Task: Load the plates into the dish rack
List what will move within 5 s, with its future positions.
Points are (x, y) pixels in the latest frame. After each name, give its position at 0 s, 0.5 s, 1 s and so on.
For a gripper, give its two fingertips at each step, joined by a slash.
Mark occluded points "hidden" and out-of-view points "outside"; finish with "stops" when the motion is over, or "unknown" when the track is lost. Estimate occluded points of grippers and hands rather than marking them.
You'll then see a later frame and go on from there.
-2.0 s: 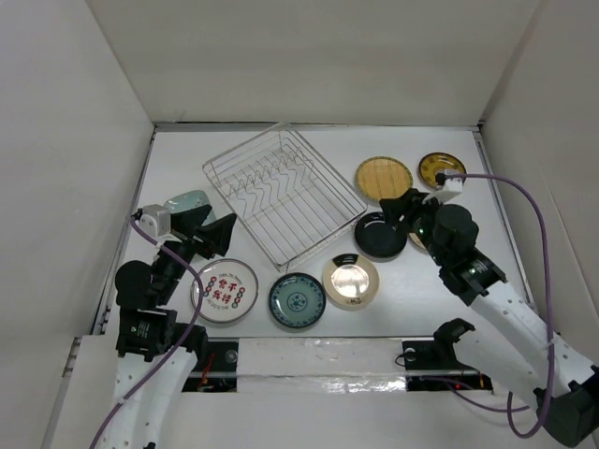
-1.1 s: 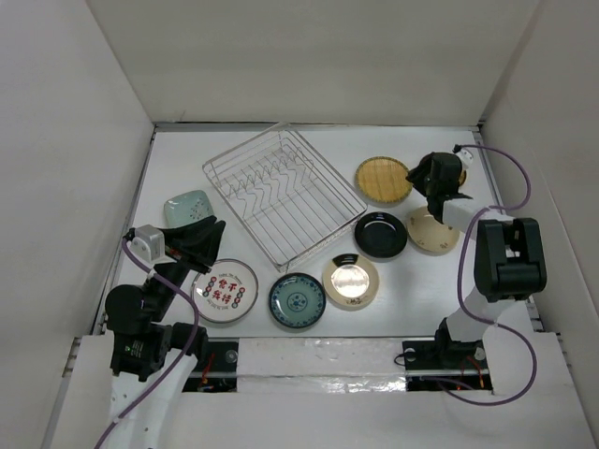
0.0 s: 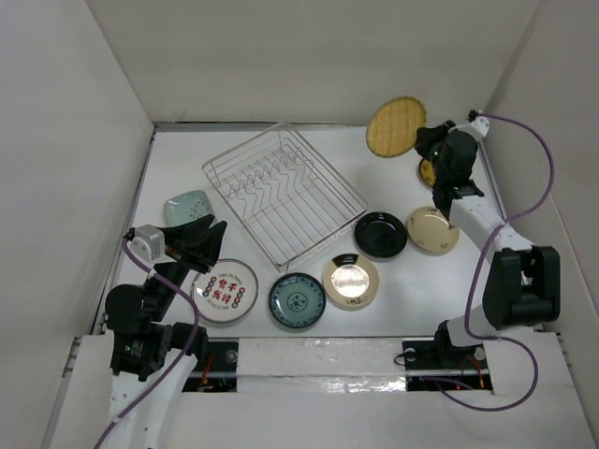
woven bamboo plate: (396, 126) (329, 127) (316, 131) (305, 133) (306, 137) (306, 106) (302, 137) (300, 153) stops
right gripper: (416, 140)/(418, 132) (343, 134)/(347, 125) (324, 137)/(329, 131) (307, 139)/(313, 136) (307, 142)/(313, 138) (307, 118)/(314, 114) (303, 145)/(310, 141) (328, 157)/(336, 143) (408, 173)/(415, 160) (456, 181)/(460, 177) (451, 177)/(454, 173)

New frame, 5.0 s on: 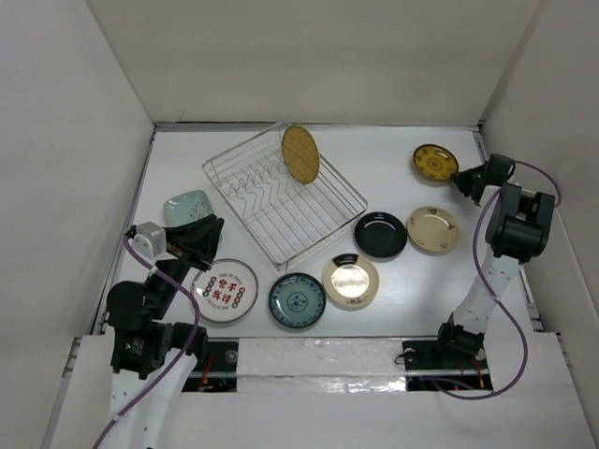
yellow patterned plate with dark rim: (435, 162) (397, 136) (331, 100) (302, 141) (291, 161) stops
black plate: (380, 235) (380, 235) (380, 235) (380, 235) (380, 235) (380, 235) (380, 235) (380, 235) (392, 210) (375, 161) (285, 145)
right gripper: (450, 177)/(453, 173) (413, 151)/(416, 145) (347, 115)/(352, 106) (303, 149)/(309, 144) (282, 163)/(303, 144) (343, 210)/(365, 186) (395, 247)/(413, 226) (398, 250)/(405, 241) (412, 229)/(416, 221) (397, 184)/(403, 174) (288, 154)/(294, 151)

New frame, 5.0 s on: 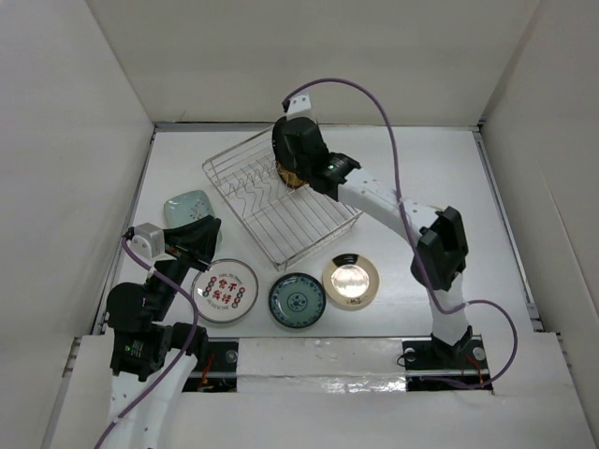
black plate: (285, 144) (282, 163) (283, 168) stops
cream plate with small floral marks: (432, 229) (432, 229) (432, 229) (432, 229) (432, 229) (429, 224) (421, 189) (316, 120) hidden hidden (274, 173)
left gripper: (212, 215)/(220, 220) (212, 215)/(220, 220) (175, 210)/(208, 211) (52, 252)/(69, 260) (59, 241)/(75, 239) (66, 237)/(82, 233) (77, 230)/(95, 226) (79, 227)/(98, 224) (98, 221)/(108, 220) (103, 218)/(117, 220) (110, 219)/(122, 222)
right gripper: (288, 153)/(295, 150) (280, 166)/(286, 163) (276, 172)/(302, 143) (434, 233)/(463, 211) (456, 256)/(449, 243) (448, 239)/(446, 234) (438, 209)/(440, 203) (336, 137)/(340, 127) (283, 160)/(289, 155) (264, 172)/(279, 151) (315, 193)/(324, 175)

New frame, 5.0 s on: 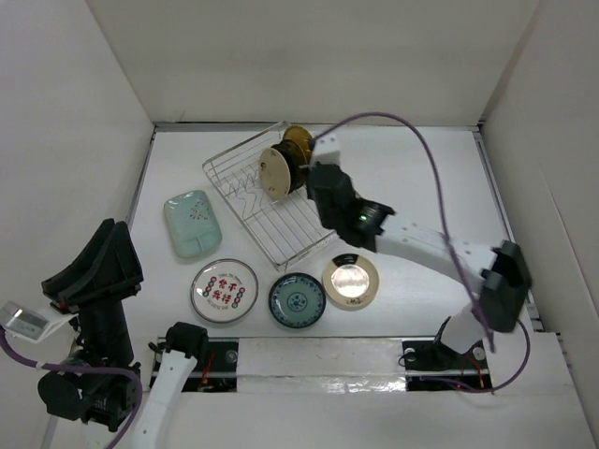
cream plate with black patch: (350, 280) (348, 277) (343, 272) (351, 214) hidden hidden hidden (266, 179) stops
teal plate with blue pattern: (297, 300) (293, 301) (286, 303) (285, 303) (285, 303) (285, 303) (285, 303) (285, 303) (285, 303) (289, 310) (288, 220)
right gripper: (306, 186)/(314, 169) (365, 246)/(373, 226) (366, 270)/(369, 263) (377, 221)/(379, 213) (279, 165)/(285, 160) (262, 168)/(269, 164) (257, 179)/(268, 164) (300, 210)/(316, 192) (309, 276)/(318, 265) (311, 303)/(315, 297) (313, 218)/(317, 210)

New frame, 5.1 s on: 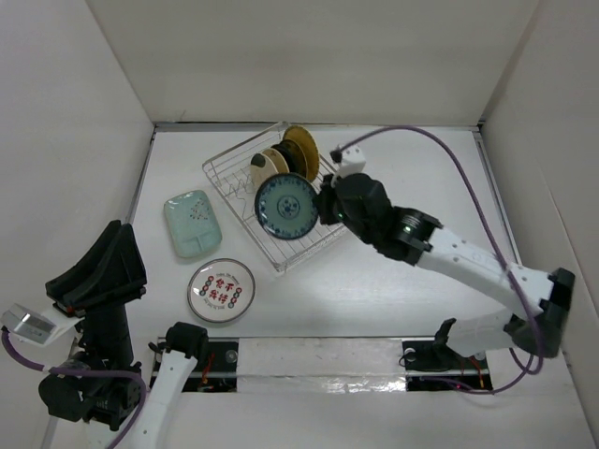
teal plate with blue pattern: (287, 206) hidden hidden (257, 183) (257, 183) (257, 183) (257, 183) (257, 183) (257, 183) (257, 183) hidden
white plate with red characters: (221, 290) (221, 290) (221, 290) (221, 290) (221, 290) (221, 290) (224, 285) (228, 281) (237, 231) (247, 173) (250, 182)
left gripper: (115, 221)/(127, 224) (110, 220)/(123, 223) (110, 220)/(123, 223) (111, 220)/(123, 223) (113, 220)/(125, 224) (109, 226)/(121, 229) (103, 229)/(115, 232) (97, 232)/(109, 235) stops
right gripper: (314, 206)/(317, 197) (256, 171)/(263, 167) (252, 183)/(262, 173) (250, 215)/(264, 201) (258, 316)/(260, 295) (246, 311)/(243, 306) (251, 307)/(248, 301) (255, 303)/(253, 296) (257, 250)/(258, 244) (256, 189)/(261, 184) (248, 197)/(254, 191)

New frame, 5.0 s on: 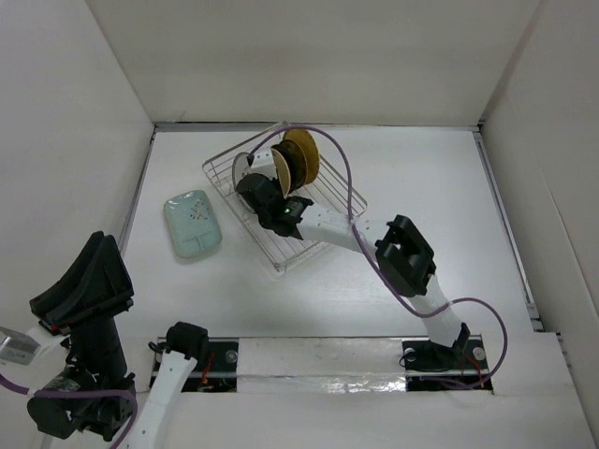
pale green rectangular plate: (193, 224) (193, 224) (193, 224) (193, 224) (188, 238) (182, 260) (176, 277) (180, 259) (198, 212) (219, 178) (236, 152)
right gripper: (251, 195)/(257, 190) (213, 222)/(211, 205) (205, 234)/(199, 213) (212, 243)/(207, 228) (216, 257)/(212, 246) (214, 273)/(211, 265) (206, 282)/(205, 275) (210, 263)/(209, 257) (224, 221)/(223, 216) (235, 194)/(239, 189) (244, 173)/(251, 168)

